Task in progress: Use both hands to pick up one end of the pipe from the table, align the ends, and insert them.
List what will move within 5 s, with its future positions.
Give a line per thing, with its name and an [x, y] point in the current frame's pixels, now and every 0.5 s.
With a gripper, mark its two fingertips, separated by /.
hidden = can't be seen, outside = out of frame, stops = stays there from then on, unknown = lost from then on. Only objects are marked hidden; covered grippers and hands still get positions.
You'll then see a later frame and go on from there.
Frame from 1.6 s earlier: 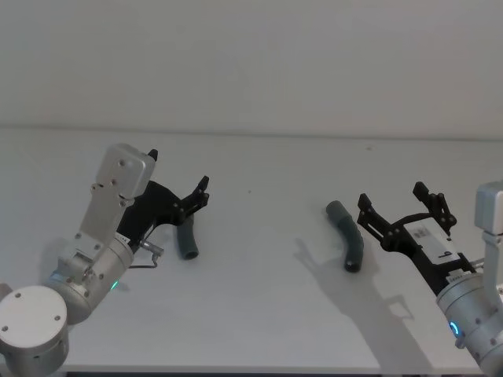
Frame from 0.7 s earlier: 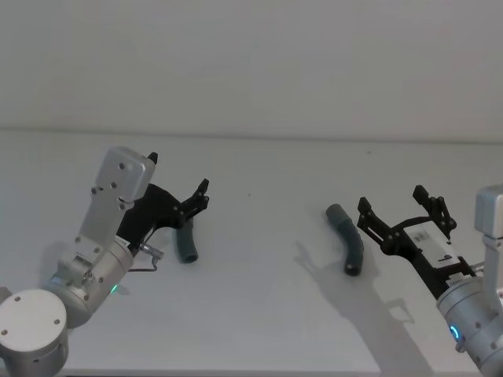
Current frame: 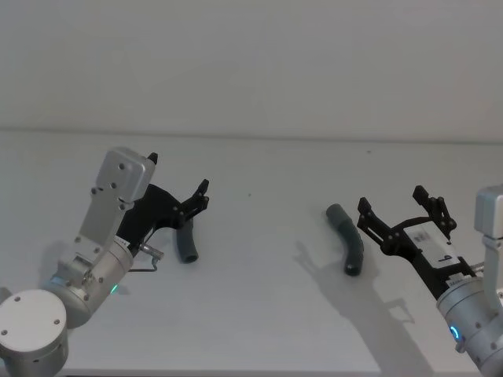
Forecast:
robot's left gripper: [155, 153]/[204, 180] [155, 153]/[204, 180] [154, 153]/[203, 181] [148, 166]/[197, 190] [136, 191]/[187, 207] [144, 207]/[195, 214] [152, 209]/[202, 212] [155, 206]/[204, 211] [155, 209]/[203, 215] [154, 214]/[202, 220] [157, 219]/[204, 225]

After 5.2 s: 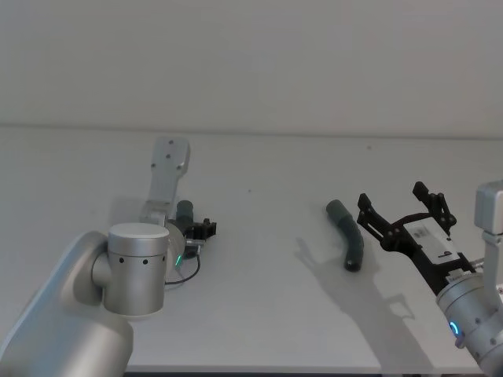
robot's left gripper: [159, 220]/[204, 225] [170, 222]/[196, 225] [175, 223]/[192, 225] stops
robot's right gripper: [365, 205]/[417, 193] [365, 205]/[418, 193] [365, 205]/[418, 193] [364, 211]/[415, 197] [361, 226]/[409, 210] [348, 233]/[392, 214] [339, 234]/[382, 217] [334, 238]/[376, 223] [330, 242]/[372, 228] [329, 243]/[371, 229] [334, 242]/[367, 231]

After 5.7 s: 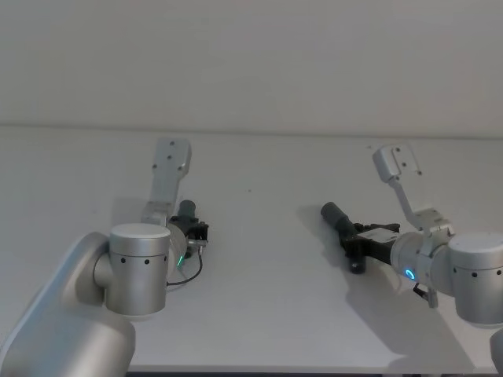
gray pipe with white connector: [186, 227] [187, 222] [193, 196] [204, 183] [215, 192] [224, 205] [223, 220] [223, 231] [223, 237] [224, 240] [225, 242]
gray corrugated pipe with socket: [348, 235] [349, 230] [356, 209] [356, 192] [348, 199] [338, 212] [333, 232] [332, 240] [330, 243] [328, 242] [327, 239]
robot's left gripper: [176, 223]/[192, 225] [176, 221]/[192, 223] [184, 187]/[200, 190] [197, 172]/[213, 178] [212, 179]/[226, 189] [224, 196]/[234, 209] [225, 210]/[233, 226] [225, 220]/[232, 237] [226, 227]/[231, 244] [226, 230]/[231, 247] [228, 233]/[233, 249]
robot's right gripper: [346, 239]/[357, 235] [346, 236]/[357, 232] [353, 210]/[365, 206] [354, 191]/[365, 184] [345, 195]/[355, 185] [337, 219]/[343, 206] [334, 240]/[338, 226] [333, 246]/[336, 232] [331, 250]/[333, 235] [330, 249]/[332, 234] [328, 246]/[331, 232]

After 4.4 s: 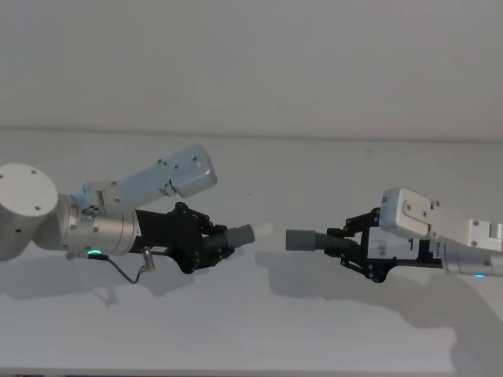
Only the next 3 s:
gray pipe with white connector: [223, 240] [225, 242] [229, 243] [232, 240] [233, 239] stops
gray corrugated pipe with socket: [329, 243] [327, 240] [326, 238] [326, 235] [325, 232] stops
robot's left gripper: [226, 230]/[231, 247] [228, 232]/[233, 249] [232, 234]/[237, 250] [235, 234]/[240, 250] [237, 232]/[241, 249] [240, 232]/[245, 248] [242, 233]/[246, 250]
robot's right gripper: [330, 250]/[332, 235] [328, 247]/[331, 232] [327, 246]/[330, 231] [327, 246]/[329, 231] [326, 244]/[328, 229] [324, 243]/[326, 229] [321, 242]/[323, 227]

